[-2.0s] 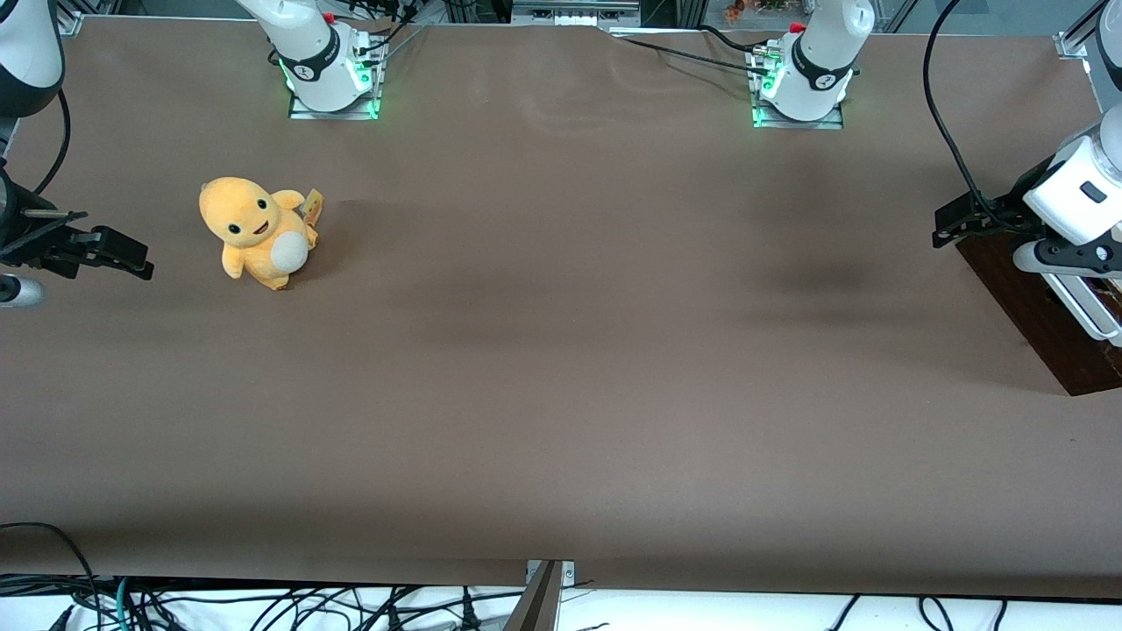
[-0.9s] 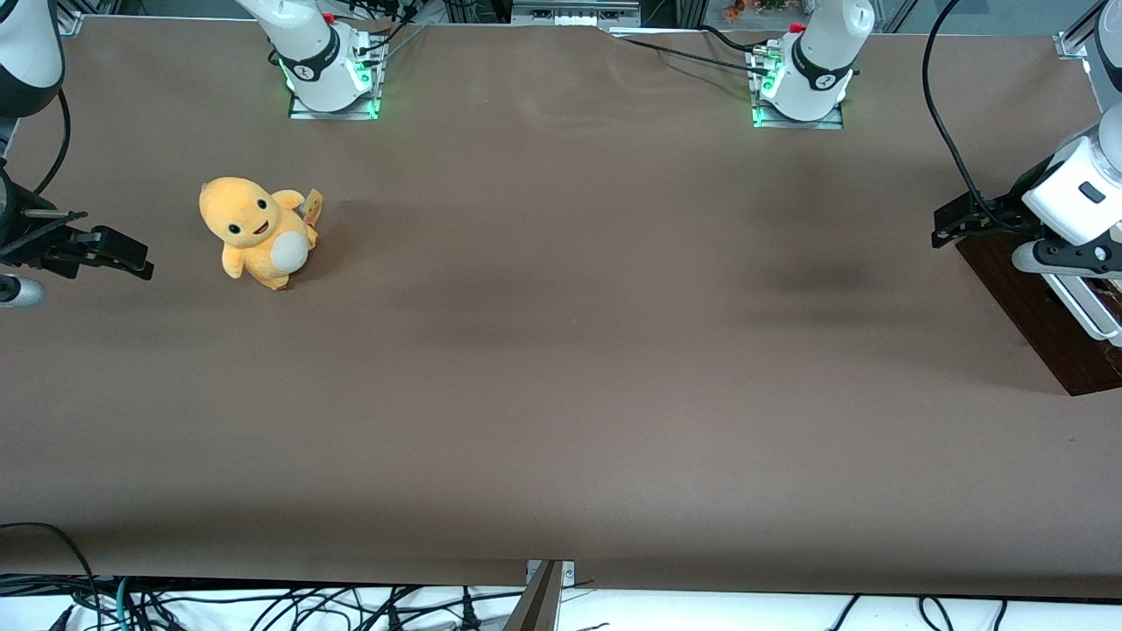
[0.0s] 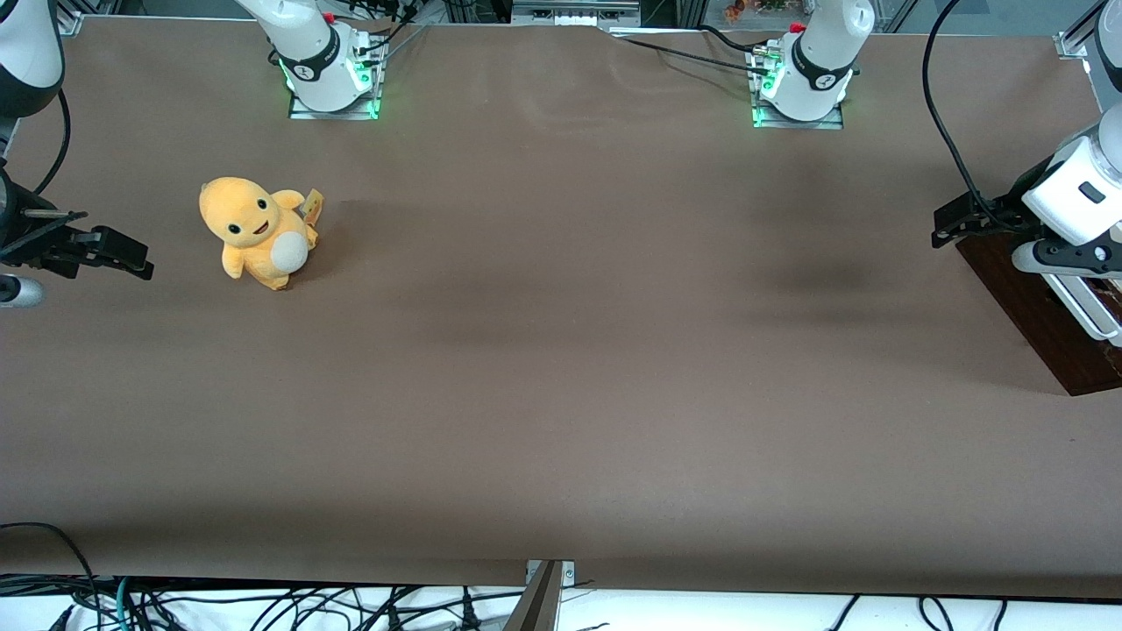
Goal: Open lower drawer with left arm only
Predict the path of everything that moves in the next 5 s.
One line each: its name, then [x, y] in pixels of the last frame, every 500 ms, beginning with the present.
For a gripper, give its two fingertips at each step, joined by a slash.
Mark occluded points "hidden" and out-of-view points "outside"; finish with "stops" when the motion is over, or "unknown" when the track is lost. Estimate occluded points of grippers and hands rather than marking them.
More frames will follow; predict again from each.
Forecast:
gripper: [935, 241]/[1004, 247] [935, 241]/[1004, 247] [934, 241]/[1003, 246] [934, 240]/[1003, 246] [932, 240]/[1000, 246] [910, 257]/[973, 254] [904, 280]/[964, 269] [926, 292]/[986, 278] [957, 288]/[1015, 279] [989, 290]/[1044, 288] [1018, 292]/[1073, 291]

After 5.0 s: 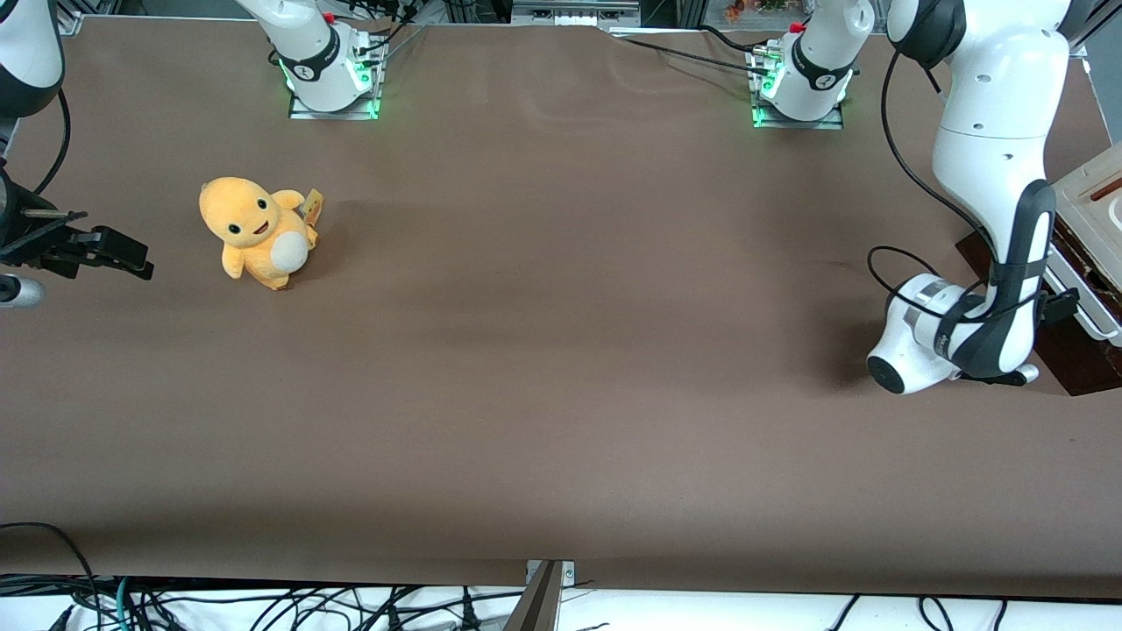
wooden lower drawer with white handle: [1099, 298] [1099, 298] [1099, 298] [1099, 298] [1099, 298] [1097, 299] [1095, 299] [1091, 301] [1085, 303] [1079, 305] [1076, 306]
gripper: [1019, 293]/[1075, 291] [1042, 295]/[1099, 293] [1053, 295]/[1087, 294] [1065, 296]/[1084, 295] [1067, 296]/[1082, 295] [1066, 297]/[1081, 297] [1064, 298]/[1079, 298] [1060, 301]/[1075, 300] [1051, 306]/[1065, 305] [1043, 310]/[1057, 309] [1037, 312]/[1052, 311]

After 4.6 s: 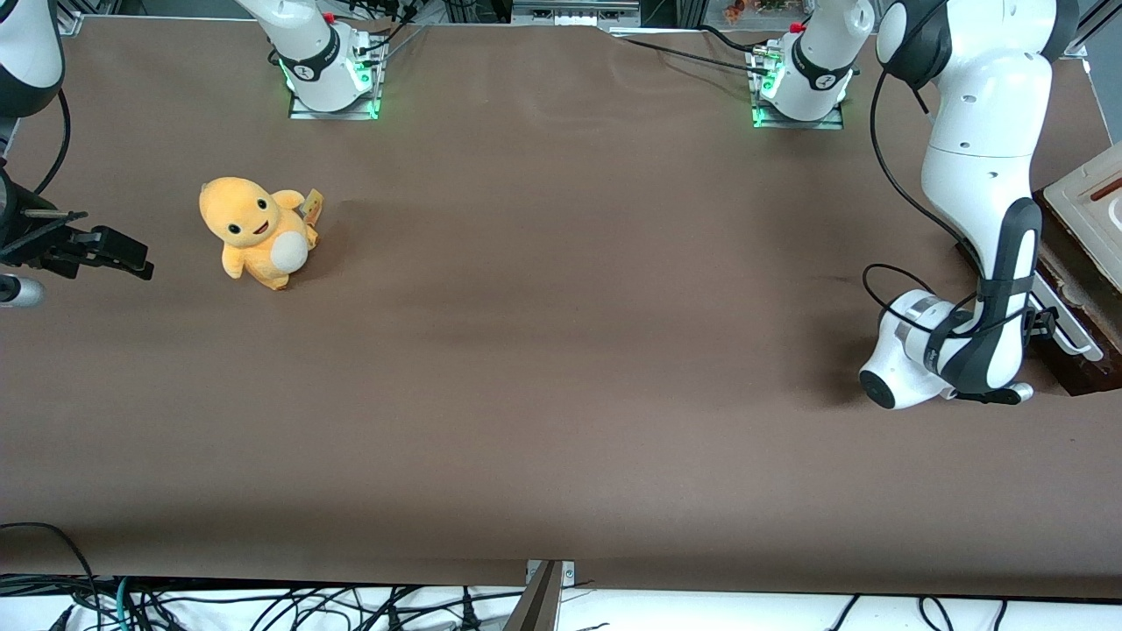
wooden lower drawer with white handle: [1078, 305] [1075, 306] [1072, 307] [1068, 307] [1064, 308] [1061, 308] stops
gripper: [1040, 311]/[1055, 310] [1036, 312]/[1051, 312] [1033, 313]/[1047, 313] [1028, 315]/[1042, 314] [1024, 316]/[1038, 316] [1020, 318]/[1034, 317] [1019, 318]/[1033, 318] [1017, 319]/[1031, 318] stops

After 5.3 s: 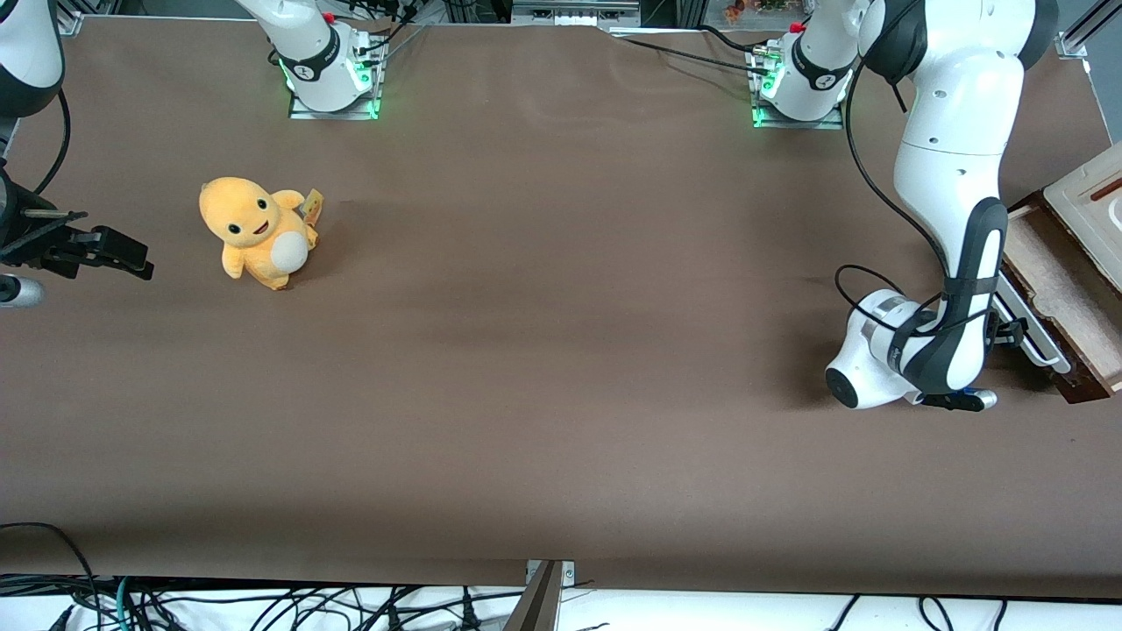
gripper: [1011, 322]/[1024, 322] [1009, 323]/[1022, 322] [990, 328]/[1018, 328] [961, 337]/[1012, 336] [908, 336]/[961, 330] [865, 345]/[922, 329] [886, 359]/[941, 335] [931, 341]/[993, 330] [949, 298]/[1017, 296] [940, 250]/[1011, 253] [942, 245]/[1012, 246]

